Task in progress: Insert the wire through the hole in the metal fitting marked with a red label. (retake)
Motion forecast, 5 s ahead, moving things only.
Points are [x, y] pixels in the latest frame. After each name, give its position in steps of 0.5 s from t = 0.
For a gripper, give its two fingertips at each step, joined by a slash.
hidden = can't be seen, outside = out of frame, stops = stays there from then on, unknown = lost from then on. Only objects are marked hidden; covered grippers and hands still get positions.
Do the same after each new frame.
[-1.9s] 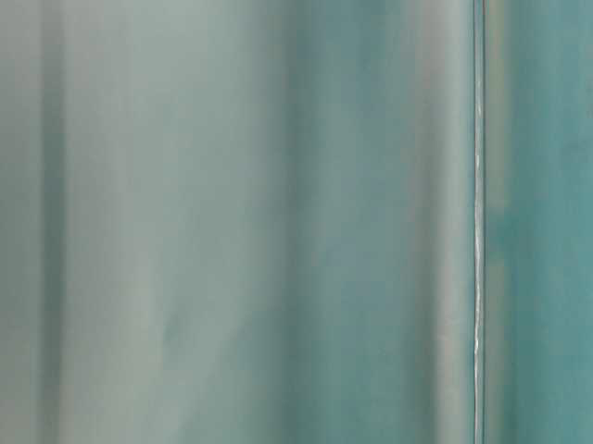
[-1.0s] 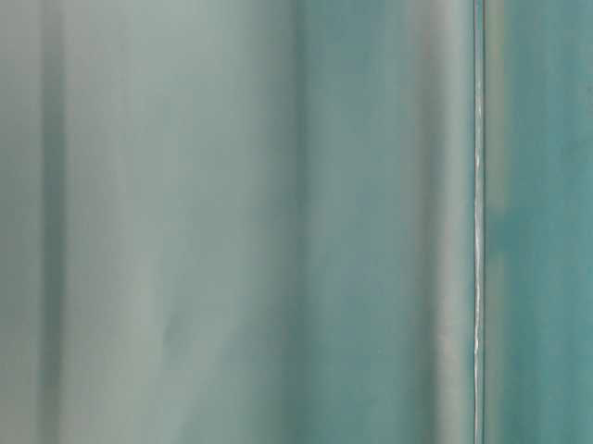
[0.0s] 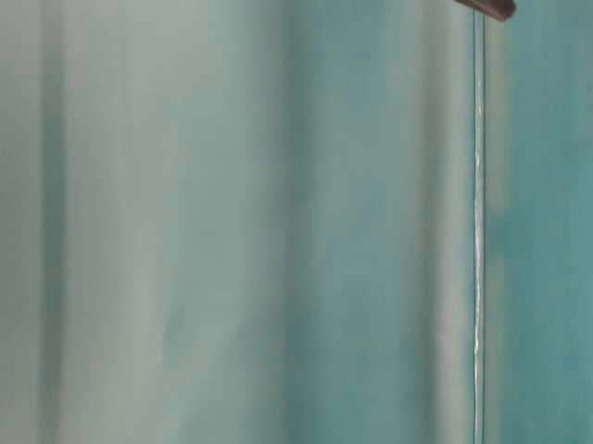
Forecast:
left gripper: outside outside [547, 433]/[587, 442] [554, 420]/[591, 442] [553, 419]/[591, 442] [552, 418]/[590, 442] [551, 417]/[589, 442] [550, 417]/[588, 442] [549, 417]/[587, 442] [530, 408]/[570, 436] [511, 400]/[553, 429]
right gripper: [509, 15]/[547, 0] [560, 43]/[591, 19] outside outside outside outside outside outside [588, 119]/[591, 111] [525, 108]/[532, 100] [464, 97]/[475, 90]

